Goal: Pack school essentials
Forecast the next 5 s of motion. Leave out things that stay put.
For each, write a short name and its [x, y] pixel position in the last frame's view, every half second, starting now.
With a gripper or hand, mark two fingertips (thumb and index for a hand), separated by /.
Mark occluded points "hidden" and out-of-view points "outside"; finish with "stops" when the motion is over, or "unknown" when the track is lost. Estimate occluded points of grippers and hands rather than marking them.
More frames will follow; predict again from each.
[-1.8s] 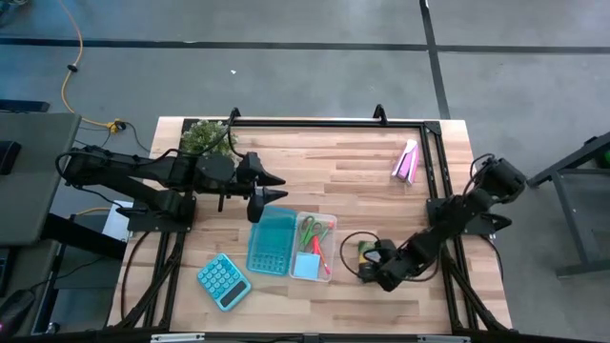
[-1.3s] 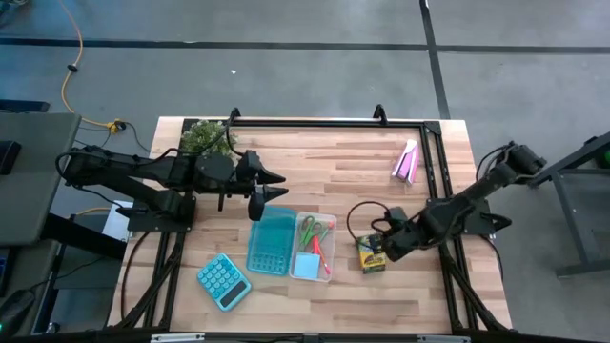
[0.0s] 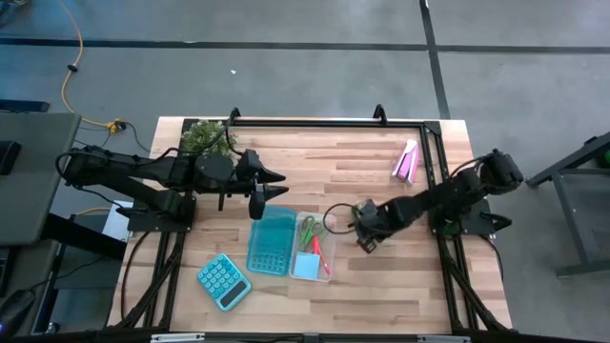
yellow and green crayon box: [367, 219] [364, 210] [362, 203] stops
robot's left gripper: [286, 179]/[289, 189] [300, 161]/[304, 167] [322, 174]/[322, 175] [344, 181]/[344, 181] [346, 179]/[346, 179] [353, 184]/[353, 184] [349, 189]/[349, 189] [348, 190]/[348, 190] [353, 196]/[353, 196] [352, 199]/[352, 199] [355, 207]/[355, 207]
robot's right gripper: [375, 235]/[375, 235] [375, 197]/[375, 197] [386, 203]/[386, 203] [376, 216]/[376, 216] [380, 215]/[380, 215] [377, 214]/[377, 214] [377, 214]/[377, 214] [374, 214]/[374, 214] [374, 214]/[374, 214] [367, 202]/[367, 202] [365, 194]/[365, 194]

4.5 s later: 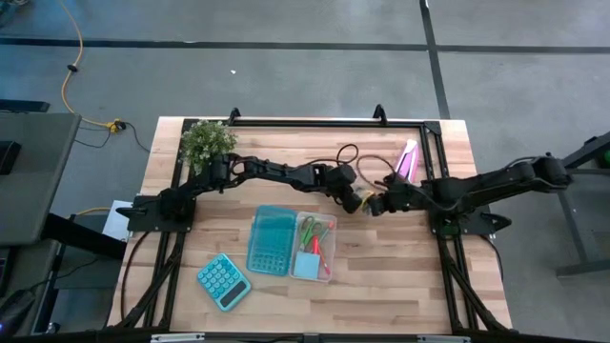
yellow and green crayon box: [363, 202] [361, 201] [361, 201] [360, 202] [363, 206] [352, 213] [349, 214] [349, 214] [349, 214] [349, 213] [349, 208]
robot's left gripper: [352, 199]/[352, 199] [355, 207]/[355, 207] [348, 205]/[348, 205] [348, 191]/[348, 191] [356, 195]/[356, 195] [355, 197]/[355, 197] [342, 174]/[342, 174] [323, 141]/[323, 141] [301, 131]/[301, 131] stops
robot's right gripper: [367, 202]/[367, 202] [365, 194]/[365, 194] [364, 194]/[364, 194] [363, 190]/[363, 190] [369, 183]/[369, 183] [371, 198]/[373, 197] [366, 217]/[369, 214] [340, 217]/[347, 212] [325, 211]/[332, 207] [328, 211]/[333, 208] [337, 209]/[337, 209]

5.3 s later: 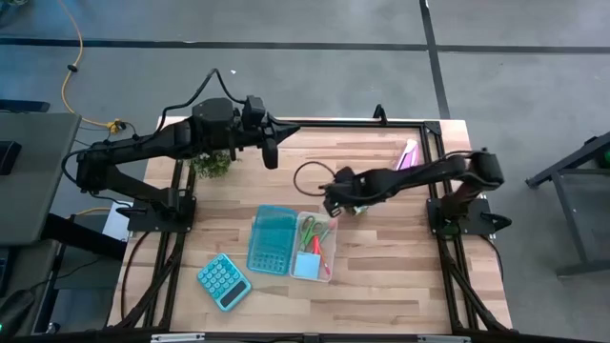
yellow and green crayon box: [349, 200] [338, 200] [328, 201] [321, 203] [327, 210] [326, 218] [327, 222] [329, 224] stops
clear pencil box with teal lid: [292, 243] [292, 243] [292, 243] [292, 243] [292, 243] [292, 243] [292, 241] [299, 235] stops
robot's left gripper: [300, 127]/[300, 127] [275, 121]/[275, 121] [248, 141]/[248, 141] [271, 191]/[271, 191] [274, 189]/[274, 189] [274, 187]/[274, 187] [274, 186]/[274, 186] [274, 186]/[274, 186] [274, 186]/[274, 186] [272, 182]/[272, 182] [249, 202]/[249, 202]
robot's right gripper: [344, 196]/[344, 196] [337, 179]/[337, 179] [325, 189]/[325, 189] [326, 185]/[326, 185] [327, 197]/[327, 197] [323, 216]/[323, 216] [326, 217]/[326, 217] [322, 229]/[322, 229] [322, 232]/[322, 231] [327, 215]/[330, 205] [356, 204]/[360, 199]

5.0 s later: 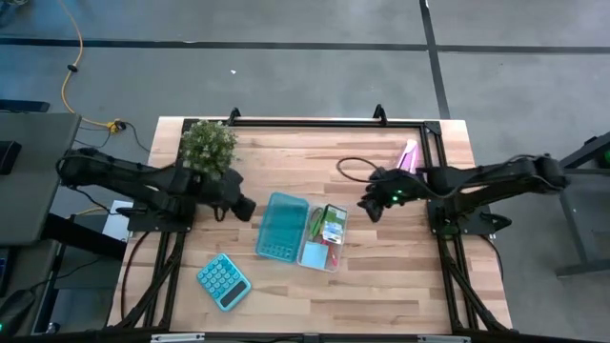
clear pencil box with teal lid: [301, 232] [303, 232] [306, 233] [313, 235] [318, 230] [321, 229] [321, 229] [321, 229] [321, 228] [326, 227] [328, 226]
robot's left gripper: [249, 202]/[249, 202] [256, 226]/[256, 226] [266, 232]/[266, 232] [275, 235]/[275, 235] [297, 222]/[297, 222] [302, 228]/[302, 228] [309, 238]/[309, 238] [310, 229]/[310, 229] [310, 231]/[310, 231] [314, 220]/[314, 220] [301, 186]/[301, 186]
robot's right gripper: [356, 204]/[360, 199] [369, 227]/[369, 227] [354, 240]/[354, 240] [351, 240]/[351, 240] [346, 237]/[346, 237] [343, 231]/[343, 231] [357, 231]/[357, 231] [339, 220]/[339, 220] [327, 228]/[327, 228] [331, 227]/[331, 227] [343, 197]/[343, 197]

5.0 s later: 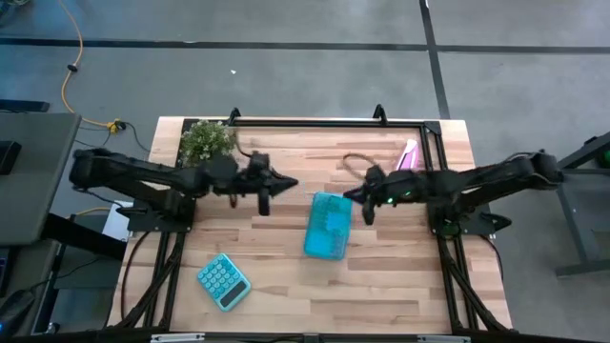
robot's left gripper: [301, 186]/[301, 186] [265, 163]/[265, 163] [263, 172]/[263, 172] [263, 172]/[263, 172] [262, 171]/[262, 171] [262, 171]/[262, 171] [259, 169]/[259, 169] [259, 174]/[259, 174] [259, 173]/[259, 173] [255, 185]/[255, 185] [237, 188]/[237, 188]
robot's right gripper: [343, 197]/[343, 197] [360, 165]/[360, 165] [362, 169]/[362, 169] [368, 205]/[368, 205] [350, 214]/[350, 214] [341, 204]/[341, 204] [354, 173]/[354, 173] [365, 180]/[365, 180] stops

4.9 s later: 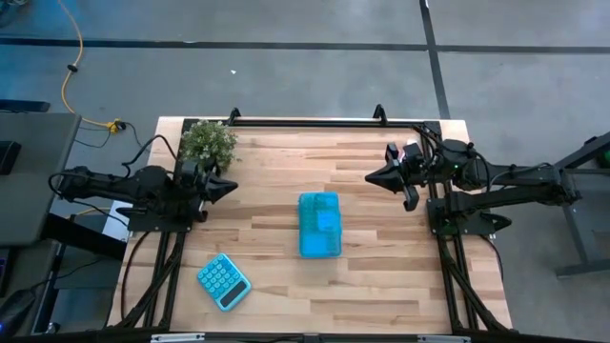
human hand: outside outside outside outside outside outside outside [1, 326]/[11, 318] [1, 320]/[14, 312] [1, 311]/[17, 300] [1, 303]/[20, 292]
robot's right gripper: [365, 178]/[365, 178] [364, 173]/[364, 173] [364, 174]/[364, 174] [386, 183]/[386, 183] [396, 191]/[396, 191] [381, 197]/[381, 197] stops

